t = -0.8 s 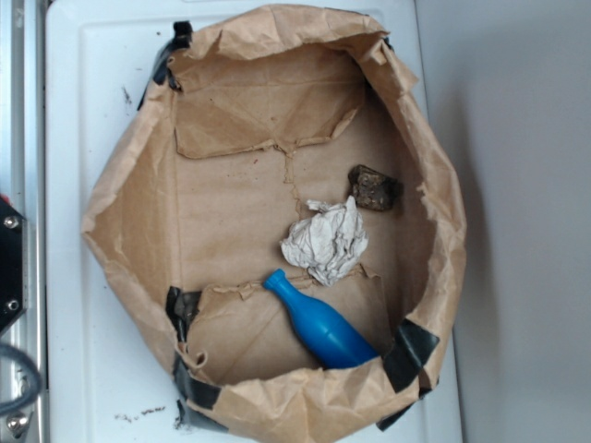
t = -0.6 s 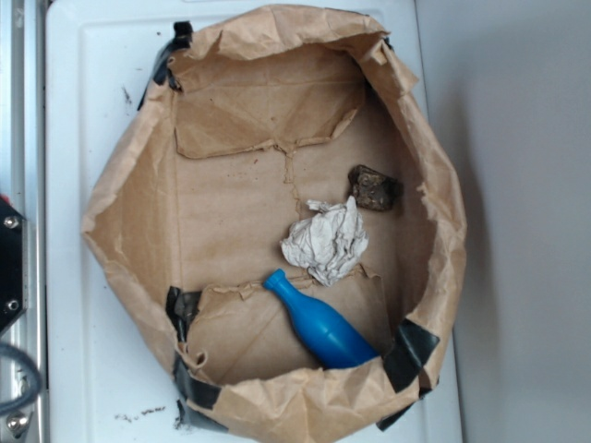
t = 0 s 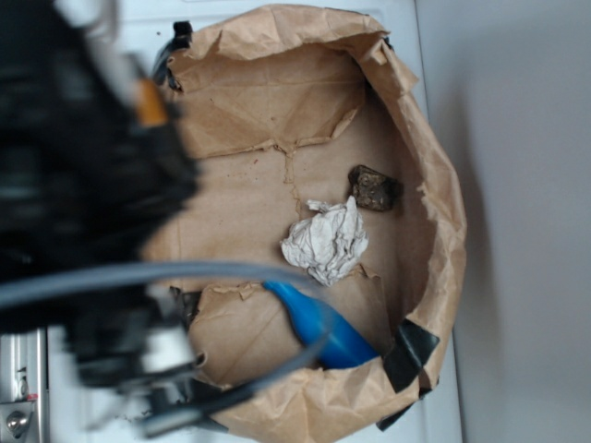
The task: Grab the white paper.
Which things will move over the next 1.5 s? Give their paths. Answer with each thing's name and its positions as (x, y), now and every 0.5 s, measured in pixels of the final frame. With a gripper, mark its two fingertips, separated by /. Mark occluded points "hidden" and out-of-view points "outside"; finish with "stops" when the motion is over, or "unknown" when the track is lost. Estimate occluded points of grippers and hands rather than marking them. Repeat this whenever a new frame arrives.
black robot gripper: (129, 171)/(166, 328) (297, 155)/(339, 284) (327, 168)/(370, 279) (318, 191)/(356, 280)

